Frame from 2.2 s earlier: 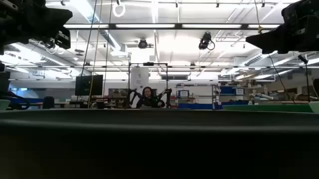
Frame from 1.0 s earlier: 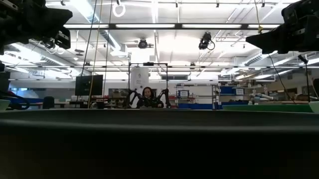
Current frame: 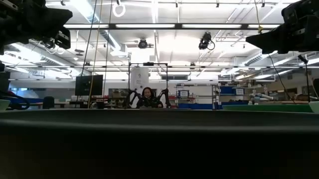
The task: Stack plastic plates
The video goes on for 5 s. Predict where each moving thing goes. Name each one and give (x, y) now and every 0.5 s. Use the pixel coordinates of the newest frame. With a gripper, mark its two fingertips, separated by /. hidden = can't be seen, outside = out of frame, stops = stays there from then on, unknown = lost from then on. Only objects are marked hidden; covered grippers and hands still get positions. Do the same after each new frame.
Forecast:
dark green plate: (268, 110) (268, 110) (268, 110) (268, 110) (268, 110) (268, 110) (268, 110) (269, 97) (269, 84) (283, 55) (302, 24)
robot's left gripper: (70, 14)/(69, 14) (70, 14)/(69, 14) outside outside outside stops
robot's right gripper: (246, 39)/(245, 40) (246, 39)/(245, 40) (245, 33)/(245, 34) (239, 44)/(239, 44) (225, 35)/(225, 35) (240, 60)/(241, 63) (258, 111)/(266, 106) (261, 125)/(265, 120) (264, 102)/(265, 102) outside outside

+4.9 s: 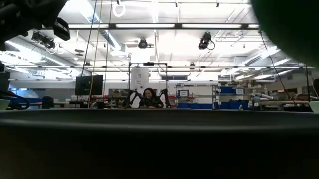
dark green plate: (302, 24) hidden hidden hidden (316, 98) stops

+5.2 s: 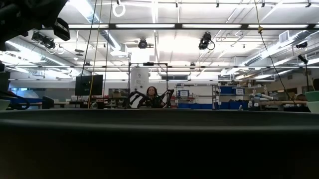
dark green plate: (315, 98) (309, 99) (290, 68) (231, 17) (178, 8) (165, 9) (165, 27) (164, 48) (153, 41) (148, 38) (145, 38)
light green plate: (315, 107) (310, 108) (291, 75) (231, 24) (178, 15) (165, 15) (165, 34) (164, 53) (153, 47) (148, 44) (145, 44)
robot's left gripper: outside outside outside outside outside outside (111, 29)/(111, 24) (102, 36)/(111, 21) (109, 56)/(121, 42) (111, 57)/(119, 50) (111, 60)/(115, 56)
robot's right gripper: outside outside outside outside outside outside (211, 28)/(208, 27) (210, 56)/(208, 55) (196, 50)/(194, 49) (194, 49)/(192, 47) (194, 48)/(191, 47)

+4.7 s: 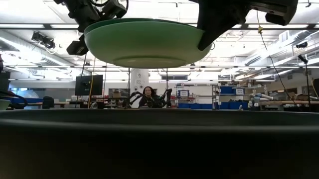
dark green plate: (148, 38) (144, 38) (146, 36) (117, 56) (57, 13) (32, 10) (16, 21) (1, 33) (3, 54) (1, 89) (1, 89)
light green plate: (148, 44) (144, 44) (146, 41) (116, 65) (57, 17) (32, 15) (17, 30) (2, 45) (4, 67) (2, 97) (2, 97)
robot's left gripper: (112, 59)/(115, 56) (105, 63)/(112, 56) (108, 59)/(115, 51) (95, 59)/(98, 57) (26, 23)/(27, 19) outside outside outside outside outside (52, 26)/(32, 7)
robot's right gripper: (195, 49)/(192, 48) (192, 47)/(190, 46) (190, 48)/(187, 46) (196, 42)/(189, 38) (210, 17)/(195, 7) (195, 18)/(187, 13) (183, 28)/(177, 24) (161, 28)/(156, 27) (151, 68)/(146, 61) (149, 57)/(146, 50) (173, 47)/(173, 44)

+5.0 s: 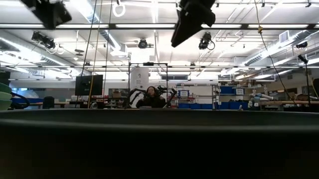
black plate: hidden hidden hidden hidden hidden (151, 46) (154, 56) (159, 127) stops
robot's left gripper: (52, 26)/(32, 7) outside (58, 6)/outside (68, 6)/outside (69, 18)/(62, 9) (72, 18)/(66, 9) (75, 26)/(76, 16) (78, 27)/(79, 19) (66, 62)/(73, 62) (81, 97)/(90, 100) (81, 115)/(87, 117)
robot's right gripper: (173, 47)/(173, 44) (173, 91)/(171, 88) (177, 118)/(175, 115) (175, 109)/(174, 109) (183, 53)/(182, 53) (270, 85)/(264, 83) outside outside/(272, 75) (301, 57)/(268, 48) (303, 31)/(274, 28) (294, 32)/(268, 29)

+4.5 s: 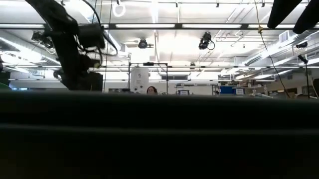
orange plate: hidden hidden hidden (108, 78) (152, 36) (172, 34) (167, 46) (164, 65) (163, 86) (161, 102) (161, 102)
robot's left gripper: (81, 97)/(90, 100) (81, 115)/(87, 117) (87, 111)/(88, 112) (109, 67)/(109, 67) outside outside outside (98, 43)/(86, 36) outside outside outside
robot's right gripper: (303, 31)/(274, 28) (294, 32)/(268, 29) (277, 34)/(255, 29) (254, 45)/(236, 38) (228, 10)/(222, 7) outside (229, 50)/(223, 50) (199, 89)/(191, 82) (173, 123)/(168, 115) (170, 124)/(168, 121) (172, 106)/(172, 106)

